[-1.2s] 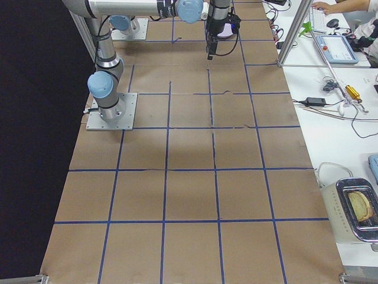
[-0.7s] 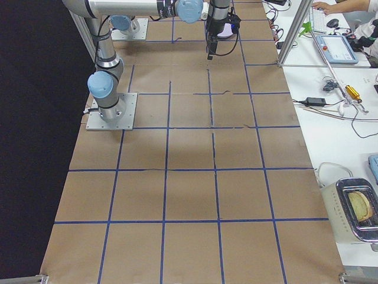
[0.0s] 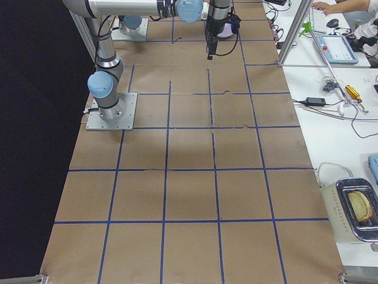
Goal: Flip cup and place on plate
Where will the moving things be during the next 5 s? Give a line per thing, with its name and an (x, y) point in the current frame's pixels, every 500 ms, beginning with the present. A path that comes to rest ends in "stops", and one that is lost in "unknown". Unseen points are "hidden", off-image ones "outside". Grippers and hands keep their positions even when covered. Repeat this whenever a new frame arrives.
white cup: (204, 12) (204, 12) (204, 12) (204, 12) (204, 12) (205, 11) (205, 10) hidden hidden hidden (225, 25)

